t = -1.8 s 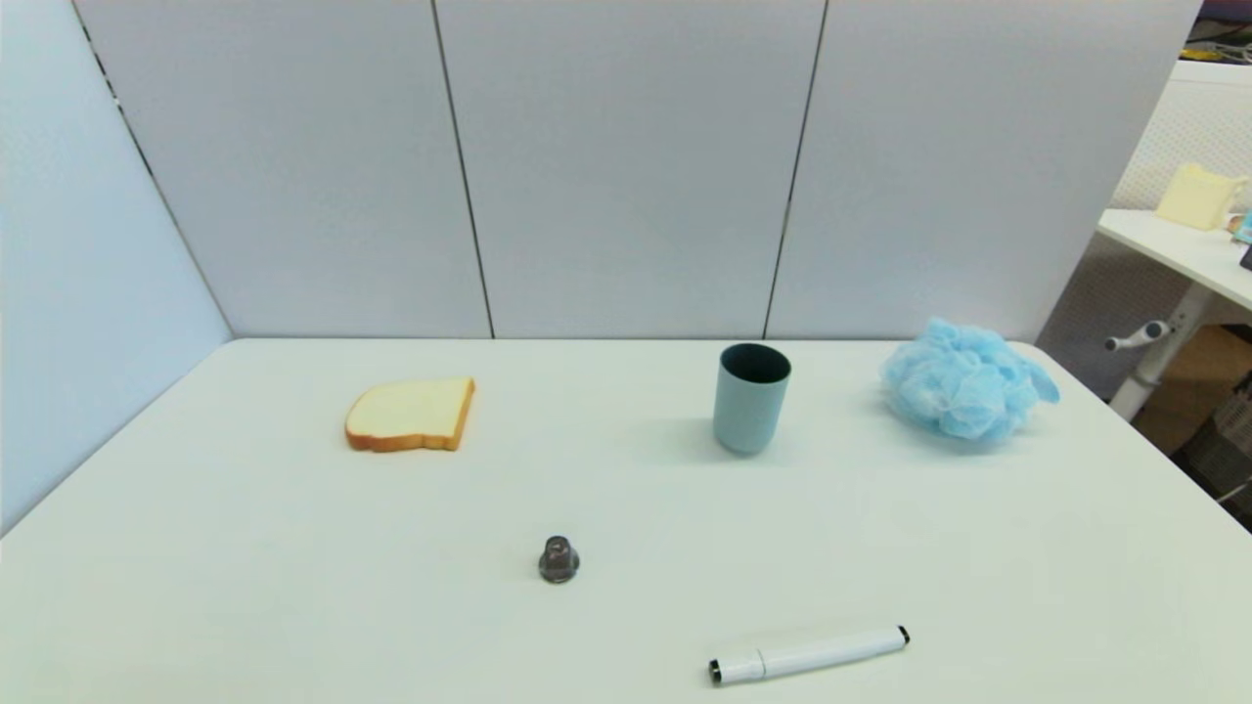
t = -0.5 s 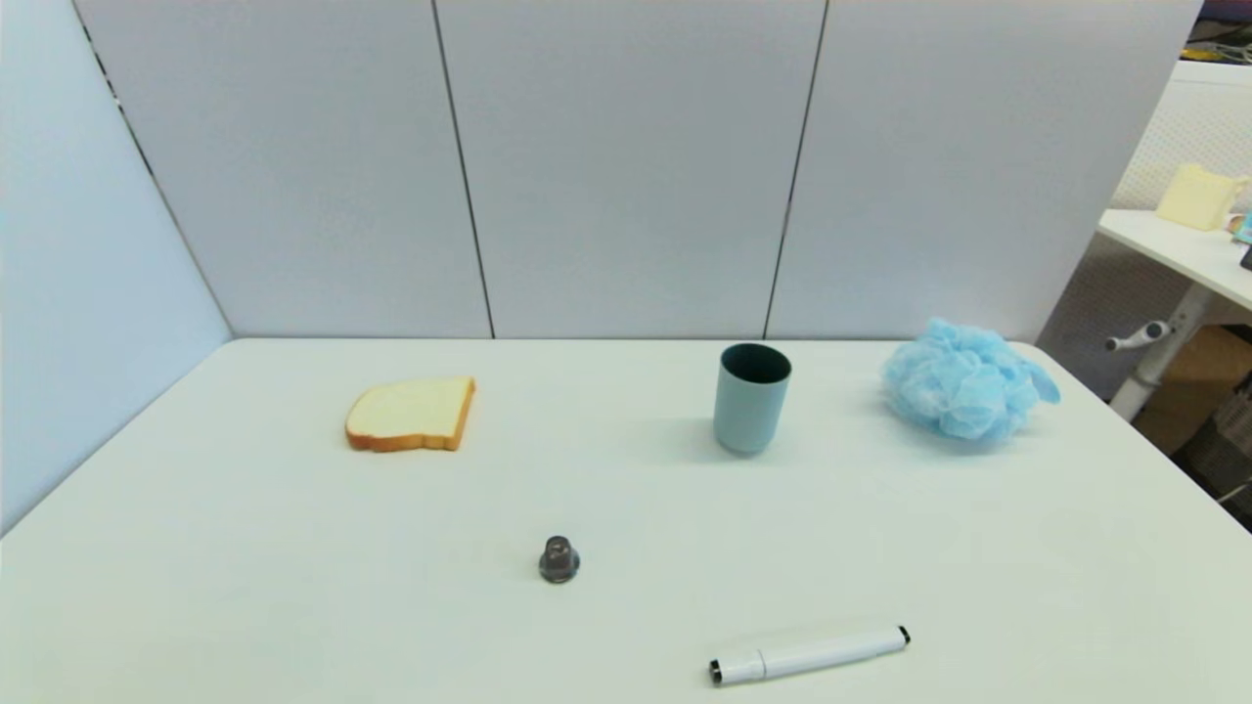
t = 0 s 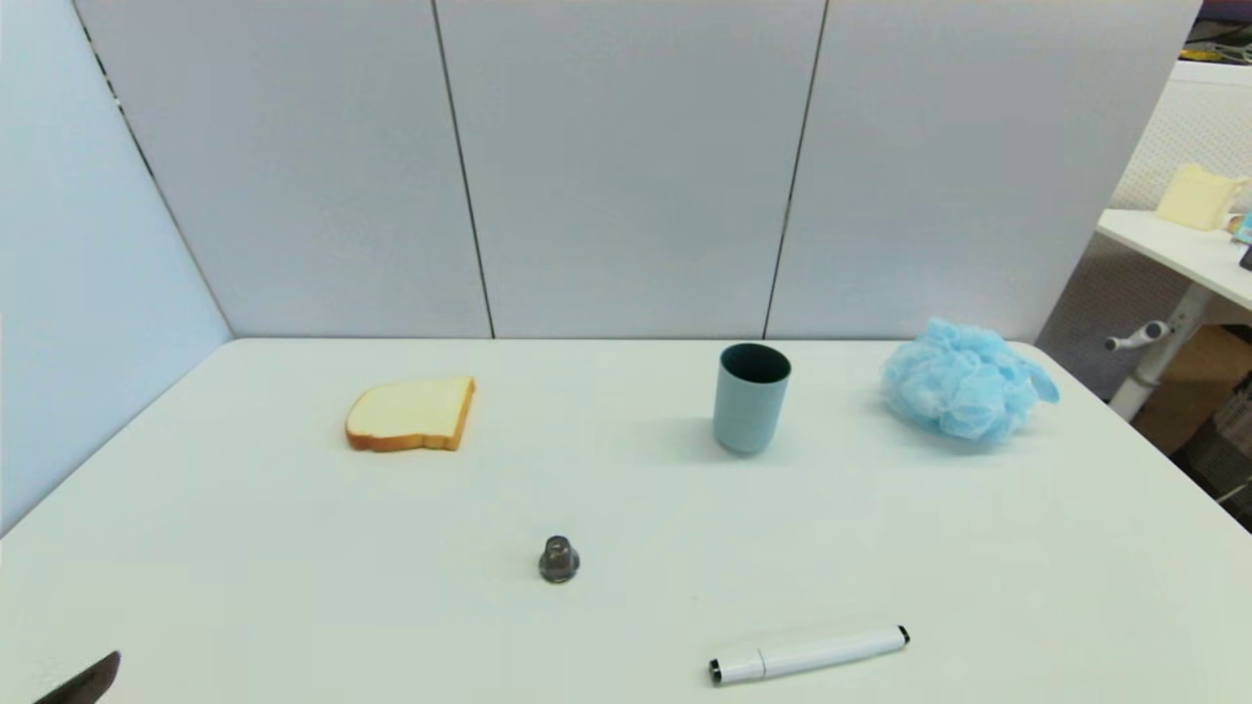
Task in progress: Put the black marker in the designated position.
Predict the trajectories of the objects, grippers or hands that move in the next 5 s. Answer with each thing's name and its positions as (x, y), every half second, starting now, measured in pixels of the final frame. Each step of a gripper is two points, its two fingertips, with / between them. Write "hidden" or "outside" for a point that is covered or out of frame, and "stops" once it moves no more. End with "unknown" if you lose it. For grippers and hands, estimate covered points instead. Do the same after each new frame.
white marker with black ends: (810, 655) (810, 655) (810, 655) (810, 655) (810, 655) (810, 655) (810, 655) (810, 655) (807, 654) (765, 605) (648, 462)
robot's left gripper: outside/(128, 643) (462, 417)/(493, 559) (759, 483)/(801, 633) (805, 521)/(876, 662) (806, 576)/outside (813, 586)/outside (814, 583)/outside (812, 588)/outside (819, 608)/(859, 682) (829, 633)/(837, 648) (668, 444)/(675, 453)

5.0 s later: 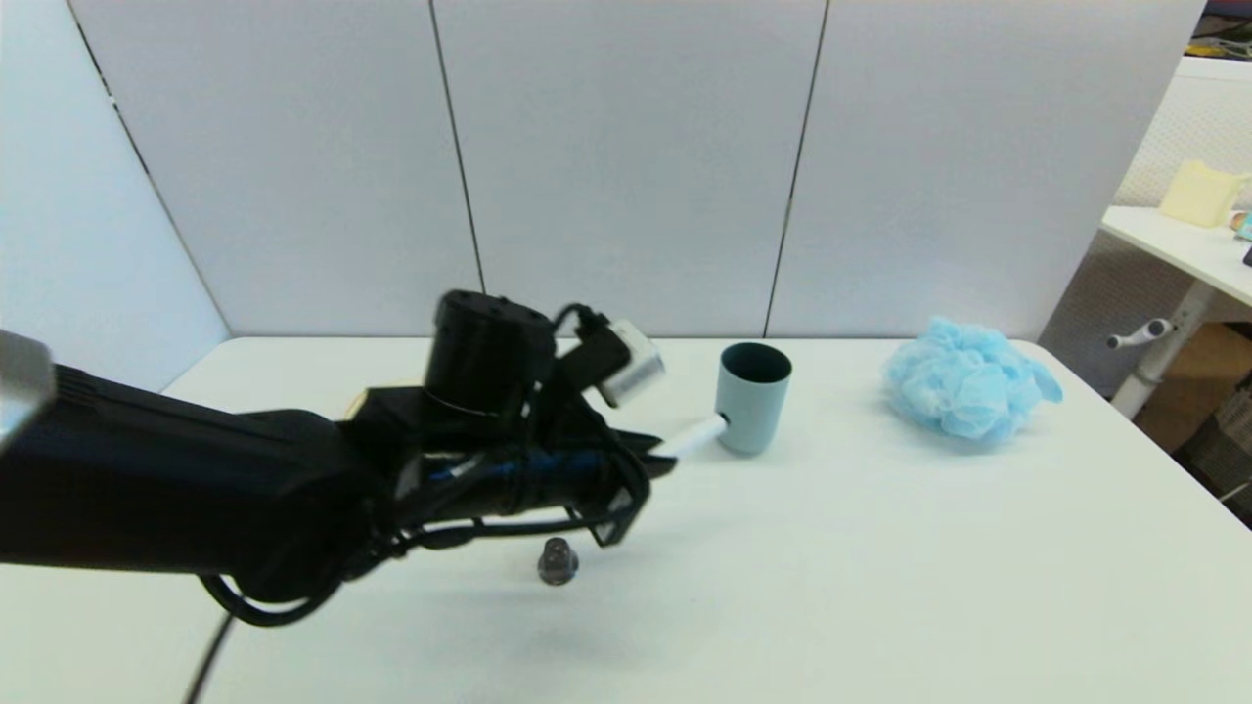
white marker with black ends: (648, 462) (422, 379) (362, 353) (385, 355) (408, 357) (419, 372) (421, 359) (425, 348) stops
robot's left gripper: (668, 444)/(675, 453) (421, 340)/(429, 344) (311, 322)/(319, 327) (361, 313)/(366, 319) (423, 342)/(424, 349) (436, 370)/(436, 378) (433, 356)/(434, 363) (438, 336)/(439, 343) (443, 353)/(443, 360) (440, 334)/(444, 371) (401, 266)/(409, 326)

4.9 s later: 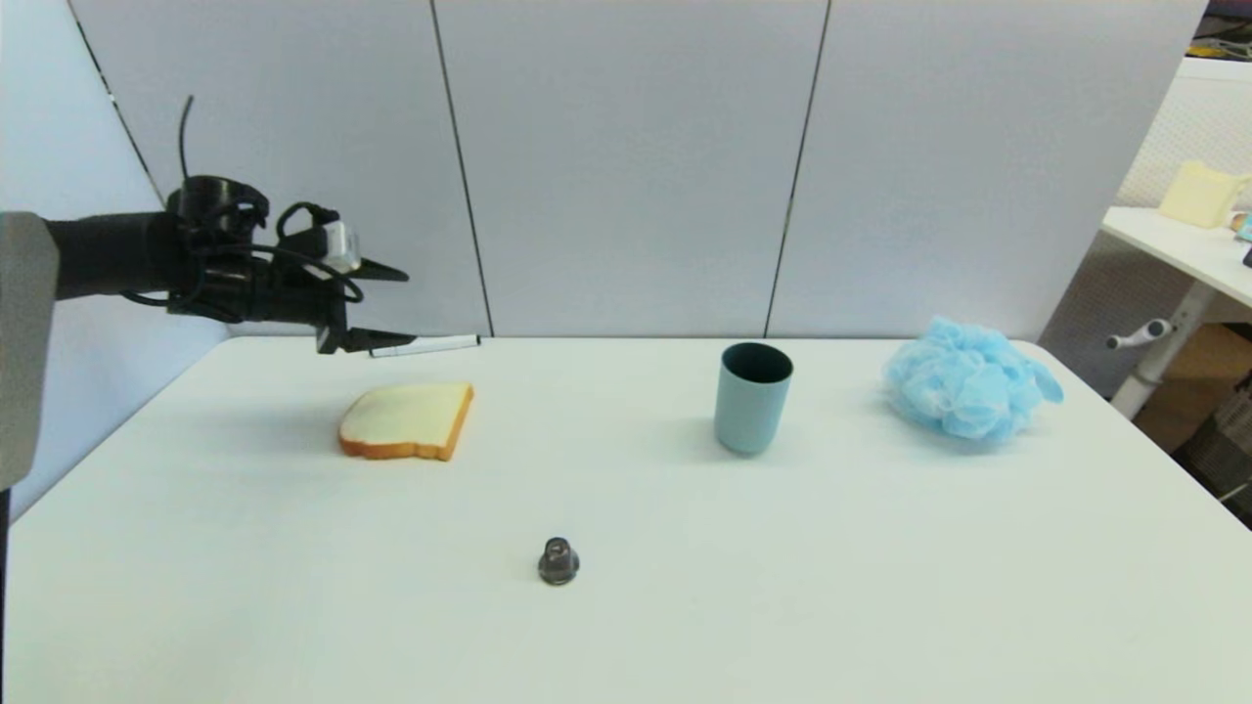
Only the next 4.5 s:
robot's left gripper: (409, 276)/(416, 333) (321, 219)/(329, 308) (94, 342)/(152, 481) outside/(57, 657) outside/(24, 666) outside outside stops

